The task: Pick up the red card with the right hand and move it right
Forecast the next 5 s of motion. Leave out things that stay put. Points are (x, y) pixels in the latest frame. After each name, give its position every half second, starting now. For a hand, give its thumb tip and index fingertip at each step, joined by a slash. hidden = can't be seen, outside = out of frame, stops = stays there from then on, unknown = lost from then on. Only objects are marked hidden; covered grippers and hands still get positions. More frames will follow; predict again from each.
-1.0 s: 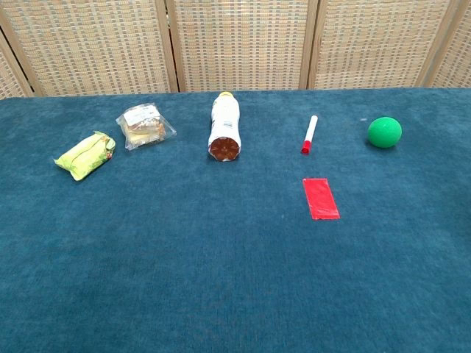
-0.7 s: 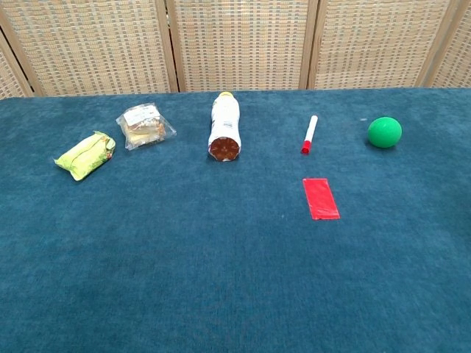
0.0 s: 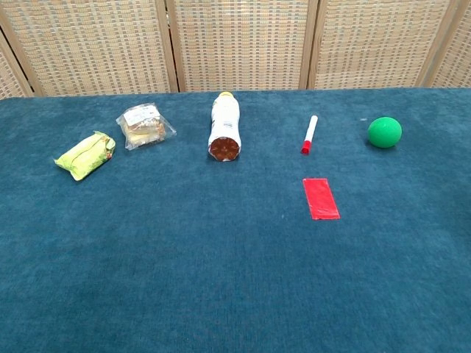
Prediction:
five-fingered robot hand: outside outside (395, 180)/(371, 88) (338, 206)/(319, 124) (322, 215)/(307, 143) (318, 222)/(304, 153) (318, 218)/(306, 156) (325, 181)/(307, 139) (329, 189)/(314, 133) (325, 219)/(310, 148) (321, 220)/(306, 152)

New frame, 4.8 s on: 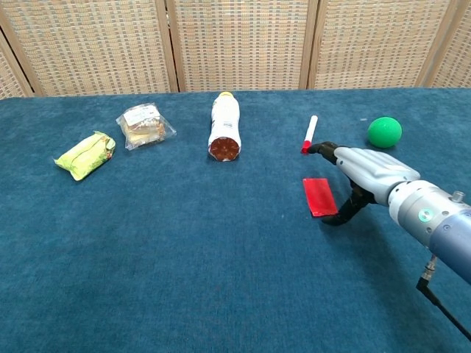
red card: (320, 197) (320, 197) (320, 196) (319, 195) (319, 195) (319, 195) (319, 194) (317, 190) (312, 182) (309, 158) (312, 126)
five-fingered robot hand: (322, 220)/(308, 151) (319, 221)/(305, 154) (320, 214)/(307, 165) (322, 212)/(316, 187) (324, 213)/(325, 205) (322, 211)/(324, 205) (322, 210)/(323, 204) (315, 198)/(315, 193) (305, 179)/(306, 174) (303, 146)/(303, 140) (307, 115)/(308, 110)

